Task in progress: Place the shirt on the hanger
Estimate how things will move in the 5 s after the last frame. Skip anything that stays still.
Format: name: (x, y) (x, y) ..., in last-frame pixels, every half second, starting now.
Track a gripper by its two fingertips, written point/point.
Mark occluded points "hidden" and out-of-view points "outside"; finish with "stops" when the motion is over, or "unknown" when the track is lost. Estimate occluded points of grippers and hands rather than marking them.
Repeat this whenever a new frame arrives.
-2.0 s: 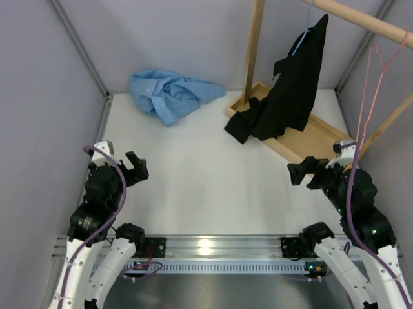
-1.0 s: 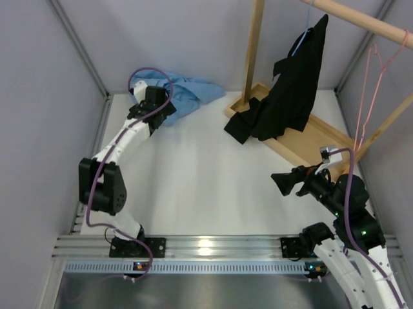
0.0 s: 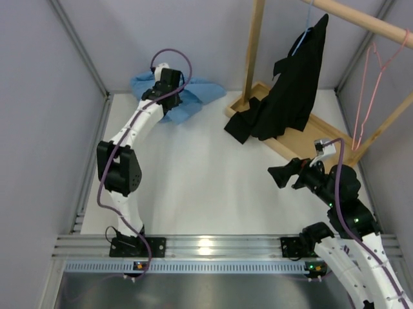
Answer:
light blue shirt: (176, 96) (210, 153) (200, 168) (200, 160) (201, 153) (204, 151) (210, 150) (214, 150) (214, 150) (211, 156) (199, 177)
robot's left gripper: (172, 102)/(172, 102) (189, 97)/(189, 97) (190, 107)/(190, 107) (200, 71)/(217, 64) (136, 125)/(157, 111) (115, 156)/(137, 145) (140, 166)/(161, 160) (178, 176)/(192, 170) (170, 168)/(179, 163) (169, 147)/(169, 147) (156, 141)/(156, 141)
robot's right gripper: (269, 168)/(289, 164) (261, 171)/(277, 160) (255, 183)/(263, 169) (249, 185)/(258, 176) (218, 207)/(229, 191) (182, 181)/(193, 168) (183, 168)/(183, 168) (195, 154)/(195, 154) (195, 158)/(195, 158) (199, 165)/(199, 165) (194, 177)/(194, 177)

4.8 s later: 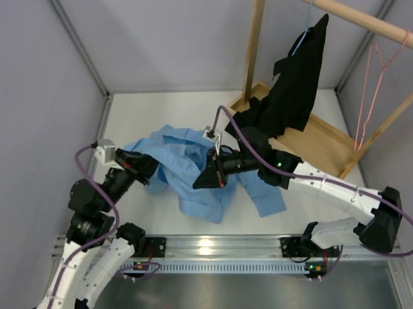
light blue shirt: (201, 171) (196, 188) (194, 192) (193, 191) (192, 191) (191, 191) (192, 192) (193, 193) (193, 193) (197, 191) (202, 190)
robot's left gripper: (164, 148)/(164, 148) (194, 122)/(194, 122) (190, 145)/(190, 145) (190, 141)/(190, 141) (190, 145)/(190, 145) (180, 143)/(191, 139) (214, 136)/(236, 140) (215, 167)/(228, 171) (219, 170)/(219, 170) (224, 149)/(224, 149) (223, 156)/(223, 156)
robot's right gripper: (193, 186)/(193, 186) (213, 145)/(216, 144) (234, 163)/(250, 157) (237, 188)/(248, 189) (232, 187)/(241, 189) (239, 186)/(239, 186) (237, 195)/(237, 194) (242, 191)/(242, 190) (242, 191)/(242, 190) (240, 186)/(250, 182) (246, 170)/(258, 162)

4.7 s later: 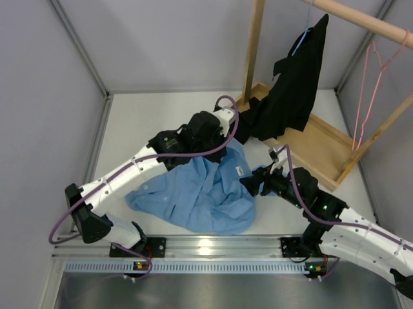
light blue shirt: (200, 189) (204, 190) (208, 191) stops
pink wire hanger: (370, 91) (370, 91) (370, 91) (370, 91) (371, 88) (374, 89) (371, 91) (365, 90) (366, 86) (363, 76) (340, 90)
robot's left gripper: (225, 153)/(225, 153) (220, 153)/(220, 153) (215, 162)/(215, 162) (211, 168)/(211, 168) (210, 173)/(210, 173) (211, 176)/(211, 176) (211, 177)/(211, 177) (211, 177)/(211, 177) (211, 177)/(211, 177) (211, 178)/(211, 178) (207, 172)/(207, 172)
robot's right gripper: (241, 179)/(252, 172) (269, 154)/(286, 147) (344, 119)/(373, 125) (355, 113)/(386, 122) (340, 120)/(357, 124) (348, 120)/(354, 122) (353, 120)/(356, 121) (356, 119)/(356, 119) (354, 115)/(354, 115) (355, 105)/(355, 105) (342, 120)/(343, 120)

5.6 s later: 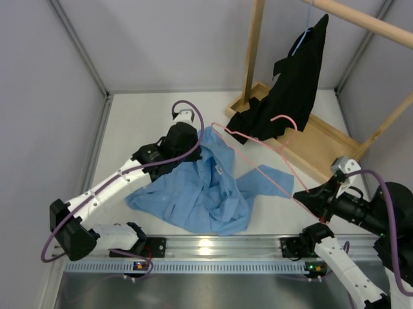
light blue shirt: (204, 189) (203, 187) (203, 186) (203, 185) (202, 182) (200, 182) (198, 182) (198, 182) (198, 183) (200, 188) (199, 191)
pink wire hanger: (269, 164) (263, 172) (259, 168) (243, 157) (220, 150) (217, 149) (218, 152) (218, 156) (217, 162) (217, 173) (214, 175)
robot's left gripper: (200, 150)/(200, 150) (206, 144)/(206, 144) (217, 149)/(217, 149) (224, 152)/(224, 152) (211, 138)/(211, 138) (212, 141)/(212, 141) (208, 137)/(227, 154) (203, 107)/(219, 134) (211, 129)/(211, 159) (213, 146)/(211, 168) (214, 171)/(213, 173)
robot's right gripper: (294, 194)/(294, 193) (283, 204)/(284, 203) (281, 198)/(281, 198) (260, 183)/(260, 183) (237, 177)/(237, 177) (232, 173)/(232, 173) (232, 176)/(232, 175) (231, 175)/(231, 174) (235, 184)/(235, 184) (237, 195)/(237, 194) (238, 195)/(238, 194)

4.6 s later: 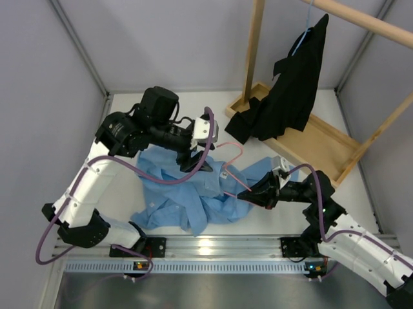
light blue shirt: (200, 189) (198, 191) (199, 189) (202, 186) (206, 185) (207, 185) (209, 186) (212, 184) (211, 177) (213, 172) (226, 180)
pink wire hanger: (217, 176) (214, 175) (211, 164) (211, 156) (212, 155) (209, 155) (201, 159) (196, 157) (202, 138) (213, 132) (225, 152)
robot's left gripper: (214, 150)/(212, 170) (213, 172)/(213, 173) (208, 160)/(208, 160) (205, 156)/(205, 157) (207, 154)/(208, 155) (204, 154)/(204, 155) (190, 163)/(191, 163) (183, 160)/(184, 161) (192, 136)/(193, 136) (211, 123)/(212, 123) (224, 153)/(224, 154)
robot's right gripper: (238, 196)/(238, 195) (238, 194)/(238, 194) (249, 190)/(257, 170) (244, 183)/(252, 174) (237, 187)/(239, 184) (248, 171)/(249, 171) (260, 147)/(261, 147) (258, 135)/(259, 135) (223, 161)/(223, 161) (229, 166)/(237, 161) (264, 177)/(276, 158)

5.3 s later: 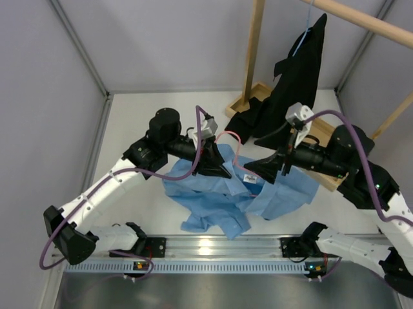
light blue shirt: (239, 191) (243, 192) (247, 188) (256, 180) (257, 178) (256, 172) (261, 175) (262, 180) (264, 185) (266, 189) (267, 192)
pink wire hanger: (233, 174) (240, 175) (252, 165) (271, 148) (277, 151) (286, 155) (288, 153) (284, 155) (284, 163) (284, 166) (283, 169)
robot's left gripper: (232, 175)/(232, 175) (235, 178)/(235, 179) (201, 123)/(216, 147) (188, 145)/(204, 157) (188, 138)/(188, 138) (191, 123)/(193, 124) (200, 108)/(219, 123) (253, 120)/(256, 148) (262, 139)/(260, 155) (264, 140)/(259, 161) (257, 134)/(252, 164)
robot's right gripper: (244, 164)/(254, 143) (229, 160)/(230, 160) (250, 141)/(250, 140) (279, 119)/(280, 119) (285, 130)/(285, 129) (299, 138)/(300, 137) (297, 133)/(298, 132) (292, 135)/(293, 134) (286, 143)/(287, 142) (283, 147)/(283, 146) (282, 151)/(283, 150)

